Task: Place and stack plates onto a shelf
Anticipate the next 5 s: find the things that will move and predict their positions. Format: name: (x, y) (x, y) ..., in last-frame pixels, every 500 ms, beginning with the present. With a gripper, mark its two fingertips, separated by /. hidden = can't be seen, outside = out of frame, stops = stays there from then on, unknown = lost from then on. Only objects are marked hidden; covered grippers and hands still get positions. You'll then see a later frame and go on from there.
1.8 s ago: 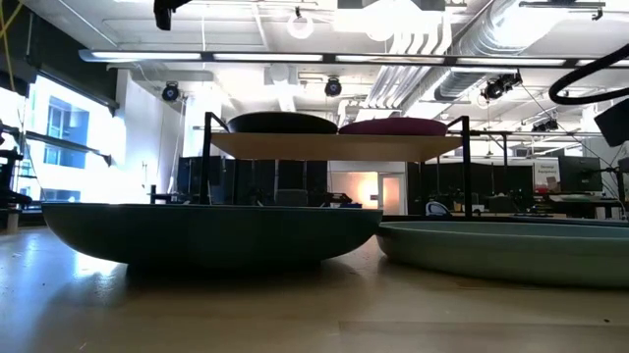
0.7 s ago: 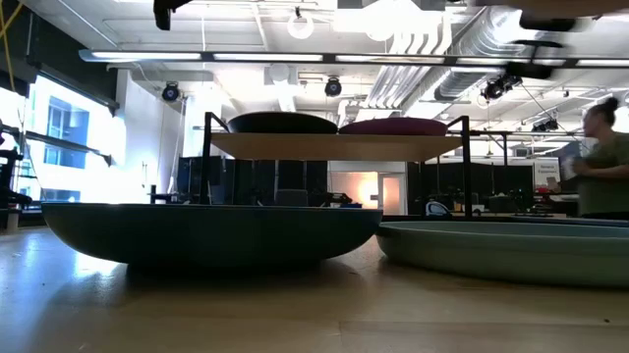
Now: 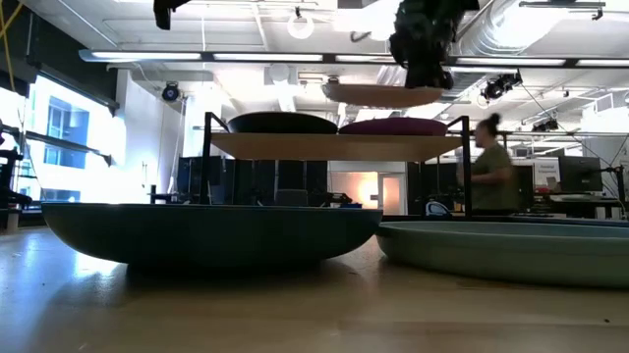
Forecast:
pink plate: (382, 95) (401, 118) (388, 122) (387, 120) (387, 120) (387, 120) (387, 120) (391, 120) (395, 120) stops
robot's left gripper: outside outside outside outside outside (205, 53)/(209, 45) (206, 110)/(206, 110) (216, 131)/(216, 131) (221, 130)/(221, 130) (226, 129)/(226, 129) (216, 58)/(216, 58)
robot's right gripper: (408, 92)/(408, 92) (432, 111)/(432, 111) (412, 127)/(412, 127) (411, 123)/(414, 125) (417, 92)/(427, 103) (456, 76)/(461, 86) (478, 33)/(478, 34) (470, 22)/(470, 22) (469, 22)/(469, 22) stops

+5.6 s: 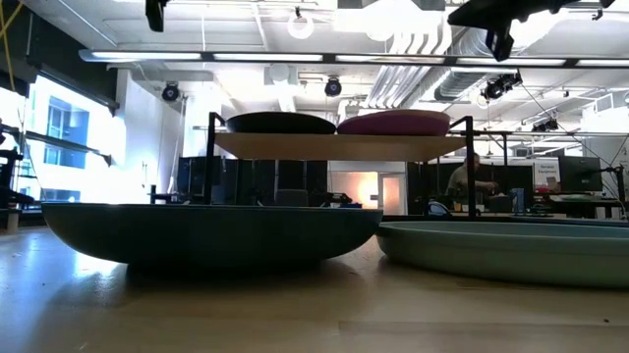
dark green plate: (212, 237) (212, 237) (212, 237) (210, 232) (203, 220) (197, 208) (259, 19) (358, 44) (373, 75) (388, 106) (394, 113)
light green plate: (545, 253) (545, 253) (545, 253) (549, 253) (556, 253) (564, 253) stops
robot's left gripper: outside outside (174, 52)/(175, 34) (122, 186)/(138, 170) (131, 231)/(151, 217) (156, 206)/(158, 205) (232, 54)/(232, 54) (313, 64)/(313, 64) (339, 113)/(339, 113) (343, 109)/(347, 106) (324, 51)/(332, 41)
robot's right gripper: (449, 19)/(449, 19) (448, 5)/(448, 6) (448, 5)/(448, 6) (449, 10)/(449, 10) (451, 16)/(451, 16) (451, 16)/(451, 17) (445, 20)/(445, 21) outside outside stops

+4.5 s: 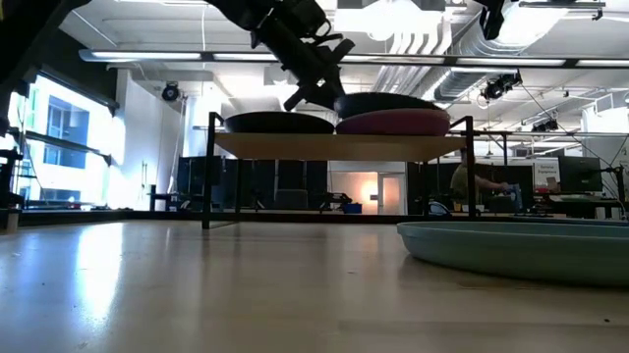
light green plate: (565, 253) (565, 253) (565, 253) (565, 253) (565, 253) (565, 253) (565, 253) (565, 253) (566, 253) (572, 250) (510, 214)
robot's left gripper: (343, 109)/(347, 106) (324, 51)/(332, 41) outside outside outside outside outside outside stops
robot's right gripper: outside outside outside outside outside outside (523, 64)/(524, 73) (593, 150)/(611, 172) (598, 232)/(618, 242) (608, 259)/(616, 261) (579, 136)/(579, 136)

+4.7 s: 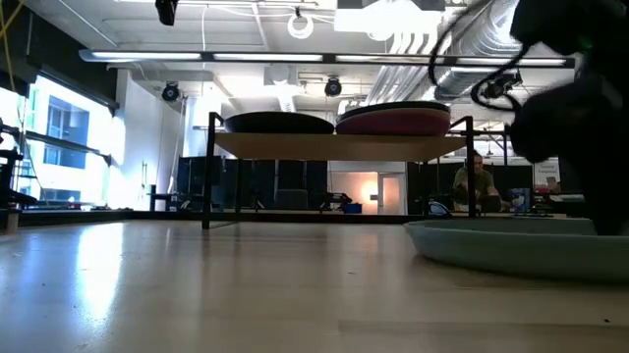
light green plate: (574, 249) (467, 190) (359, 131) (274, 86) (278, 101) (281, 116) stops
robot's right gripper: (607, 243)/(609, 244) (516, 76)/(516, 76) (352, 57)/(352, 57) (315, 92)/(315, 92) (323, 112)/(324, 112) (316, 106)/(324, 114) (334, 72)/(343, 86) (354, 26)/(358, 44) outside outside/(413, 3) outside

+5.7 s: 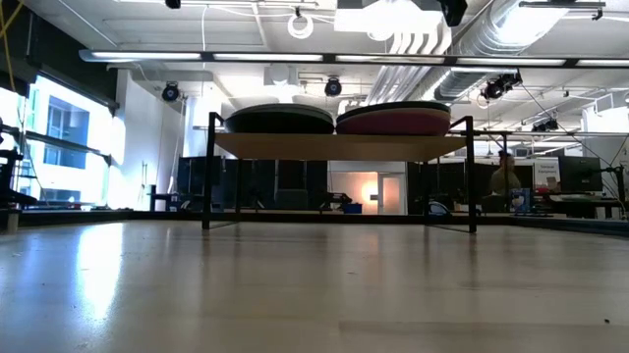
robot's left gripper: outside outside outside outside (165, 28)/(165, 28) (162, 74)/(162, 74) (164, 85)/(164, 85) stops
robot's right gripper: outside outside outside outside outside outside outside (491, 24)/(491, 24) (493, 61)/(493, 61) (509, 53)/(509, 53) (509, 74)/(509, 74)

